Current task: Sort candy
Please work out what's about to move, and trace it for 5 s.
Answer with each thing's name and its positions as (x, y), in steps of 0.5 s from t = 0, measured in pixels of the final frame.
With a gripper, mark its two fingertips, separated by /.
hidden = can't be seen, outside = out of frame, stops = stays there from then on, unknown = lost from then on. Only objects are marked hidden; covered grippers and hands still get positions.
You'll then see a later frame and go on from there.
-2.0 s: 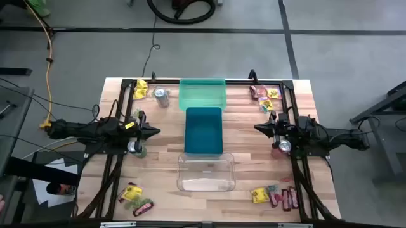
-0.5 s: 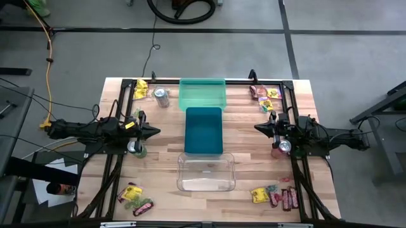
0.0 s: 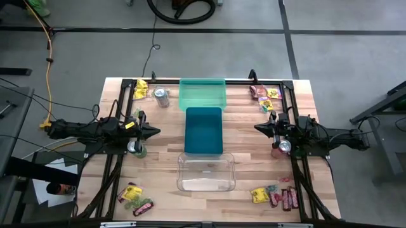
teal wrapped candy: (263, 108) (263, 108) (263, 108) (263, 108) hidden hidden hidden (240, 108) (217, 129) (210, 137) (211, 137)
robot's right gripper: (254, 127)/(254, 126) (254, 127)/(254, 126) (269, 104)/(269, 104) (252, 97)/(254, 96) (261, 111)/(268, 108) (261, 109)/(268, 106) (265, 111)/(265, 111) (237, 107)/(237, 107) (213, 131)/(213, 130) (219, 133)/(220, 124) (266, 173)/(267, 165)

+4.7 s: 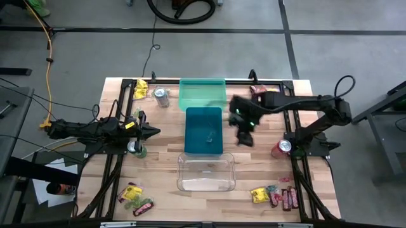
teal wrapped candy: (271, 189) (271, 189) (271, 189) hidden hidden (218, 136) (205, 131) (201, 132) stops
robot's left gripper: (160, 131)/(160, 132) (160, 131)/(160, 132) (160, 131)/(160, 131) (160, 131)/(160, 131) (160, 131)/(160, 131) (160, 131)/(160, 132) (160, 131)/(160, 132) (143, 100)/(143, 100) (143, 74)/(144, 74) (132, 100)/(138, 102) (128, 112)/(134, 114)
robot's right gripper: (238, 147)/(238, 139) (269, 185)/(269, 177) (271, 191)/(271, 183) (268, 192)/(268, 190) (246, 165)/(246, 165) (212, 132)/(212, 132) (207, 130)/(209, 122) (207, 126)/(209, 118) (208, 118)/(211, 110) (213, 121)/(216, 113) (213, 121)/(216, 113)

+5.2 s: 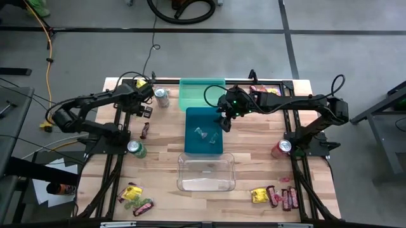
green wrapped candy: hidden (136, 113) hidden hidden hidden hidden (202, 123) (211, 121) stops
robot's left gripper: (131, 112)/(136, 114) (133, 113)/(138, 115) (140, 110)/(140, 111) (171, 102)/(171, 102) (195, 130)/(195, 130) (197, 119)/(200, 126) (199, 118)/(201, 127) (202, 116)/(203, 125) (198, 105)/(199, 114) (186, 95)/(189, 102) (183, 93)/(186, 100)
robot's right gripper: (213, 120)/(216, 112) (213, 120)/(216, 112) (213, 120)/(216, 112) (213, 114)/(216, 106) (216, 109)/(219, 100) (218, 110)/(221, 102) (218, 111)/(221, 102) (216, 113)/(219, 104) (218, 100)/(223, 94) (260, 76)/(270, 77) (259, 90)/(268, 91)

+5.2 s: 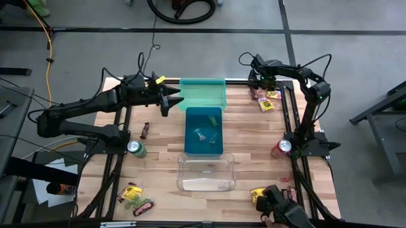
pink wrapped candy: (261, 91) (261, 91) (237, 91) (207, 129) (206, 133) (205, 137) (204, 141) stops
green wrapped candy: hidden hidden hidden hidden hidden hidden (154, 92) hidden hidden hidden (189, 118)
robot's left gripper: (180, 91)/(183, 98) (176, 86)/(179, 93) (170, 78)/(175, 86) (171, 80)/(176, 87) (166, 79)/(172, 85) (142, 69)/(150, 70) (150, 88)/(155, 88) (150, 94)/(154, 94) (153, 90)/(154, 90) (158, 66)/(158, 66) (187, 119)/(187, 119)
robot's right gripper: (258, 90)/(266, 91) (262, 85)/(262, 85) (237, 98)/(237, 98) (209, 130)/(209, 128) (211, 122)/(214, 114) (217, 104)/(221, 98) (218, 106)/(222, 100) (219, 107)/(223, 100) (219, 105)/(224, 99) (216, 103)/(221, 97) (220, 101)/(224, 94)

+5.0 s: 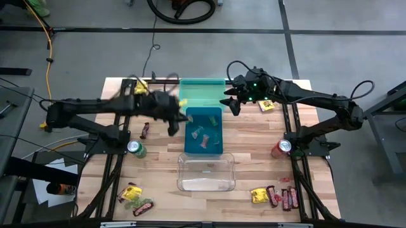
green wrapped candy: (189, 118) (195, 124) (195, 130) stops
pink wrapped candy: (278, 197) (278, 197) (278, 197) (278, 197) (278, 197) (278, 198) (278, 198) (278, 199) hidden hidden (207, 122)
robot's left gripper: (187, 119)/(187, 119) (192, 119)/(193, 124) (193, 105)/(195, 115) (187, 90)/(191, 99) (187, 90)/(191, 99) (187, 91)/(191, 100) (187, 91)/(191, 99) (187, 91)/(191, 99) (187, 90)/(191, 99) (186, 87)/(190, 95) (186, 87)/(190, 95)
robot's right gripper: (220, 101)/(224, 94) (221, 101)/(225, 93) (226, 116)/(228, 110) (264, 169)/(267, 160) (277, 195)/(281, 184) (281, 195)/(286, 186) (273, 200)/(278, 191) (275, 204)/(279, 195) (280, 200)/(280, 199) (250, 157)/(250, 157) (212, 125)/(212, 125)

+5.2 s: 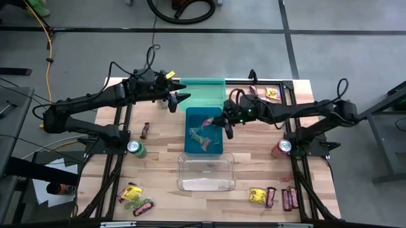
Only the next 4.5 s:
pink wrapped candy: (207, 122) hidden hidden hidden (213, 128) stops
robot's right gripper: (209, 122)/(209, 122) (207, 124)/(208, 124) (207, 126)/(209, 119) (226, 87)/(232, 82) (246, 113)/(252, 110) (267, 171)/(271, 166) (280, 186)/(284, 178) (283, 185)/(286, 177) (283, 180)/(283, 179) (246, 143)/(246, 143)

